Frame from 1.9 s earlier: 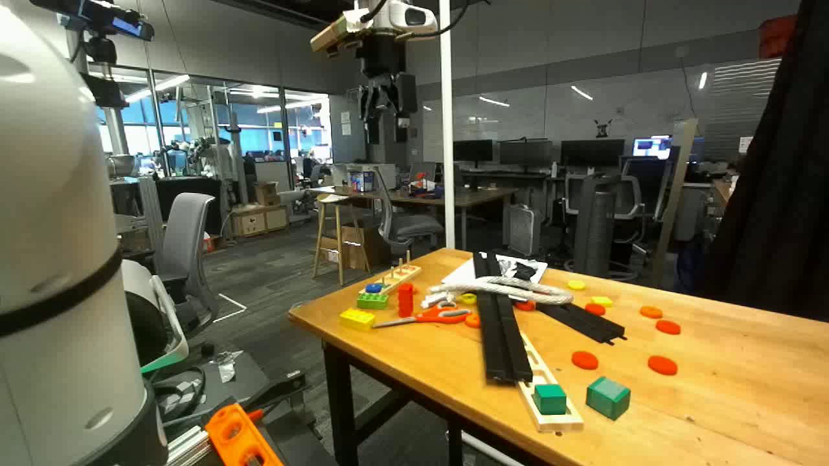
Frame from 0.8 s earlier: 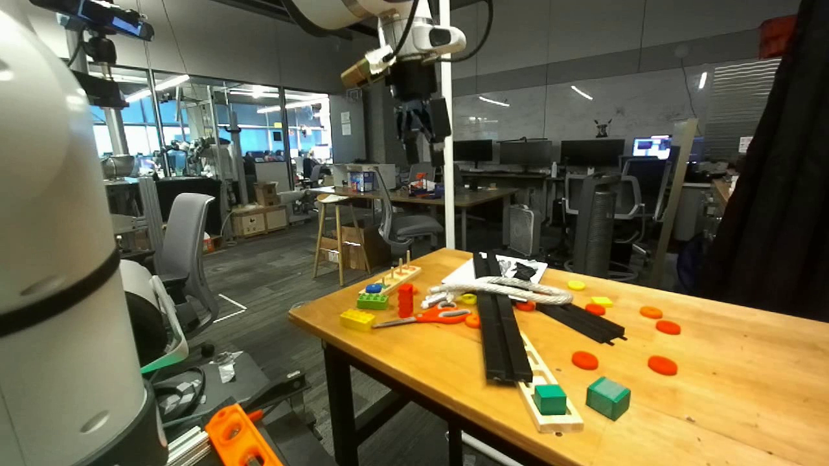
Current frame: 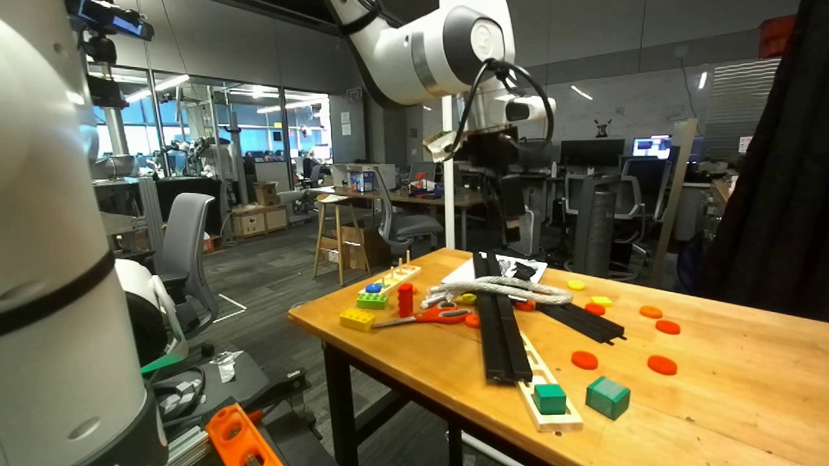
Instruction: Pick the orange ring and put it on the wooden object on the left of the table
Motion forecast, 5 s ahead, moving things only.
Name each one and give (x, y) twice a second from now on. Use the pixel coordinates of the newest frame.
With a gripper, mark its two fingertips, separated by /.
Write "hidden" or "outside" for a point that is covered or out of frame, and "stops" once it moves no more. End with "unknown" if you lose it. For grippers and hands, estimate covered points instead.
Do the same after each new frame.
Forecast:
orange ring: (584, 360) (584, 360) (584, 360) (584, 360) (584, 360) (584, 360) (584, 359) (584, 358) (584, 357) (584, 345) (571, 310)
gripper: (514, 240)/(497, 226) (530, 286)/(521, 261) (536, 314)/(528, 288) (552, 331)/(544, 304) (562, 349)/(557, 319) (576, 366)/(570, 333) (584, 373)/(578, 340) (590, 374)/(583, 342) (592, 369)/(589, 353) (593, 368)/(589, 351) (590, 320)/(585, 306)

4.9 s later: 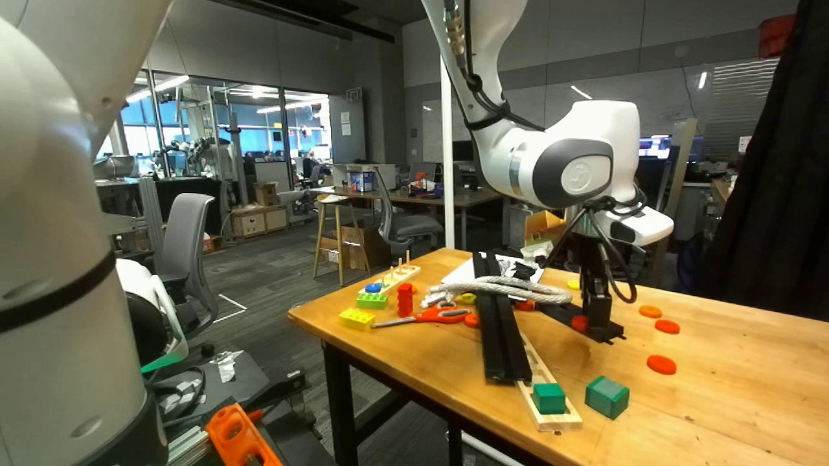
orange ring: (583, 324) (538, 274) (490, 240) (452, 235) (434, 236) (421, 235) (402, 234) (383, 237) (384, 247) (392, 259) (393, 263)
gripper: (593, 337)/(589, 322) (561, 275)/(554, 264) (500, 245)/(493, 237) (459, 240)/(452, 232) (443, 243)/(436, 236) (430, 241)/(423, 234) (413, 239)/(405, 233) (392, 241)/(383, 235) (392, 251)/(383, 244) (402, 265)/(393, 258) (403, 269)/(394, 262)

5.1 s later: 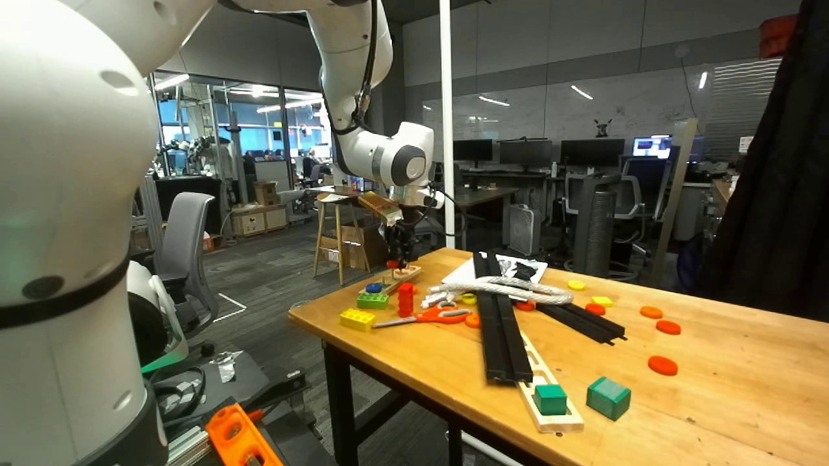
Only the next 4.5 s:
gripper: (402, 269)/(394, 262) (402, 270)/(393, 263) (400, 271)/(391, 264) (395, 274)/(386, 267) (399, 275)/(382, 261) (419, 249)/(404, 237) (459, 203)/(447, 194) (485, 198)/(472, 184) (439, 210)/(411, 195) (348, 165)/(304, 159)

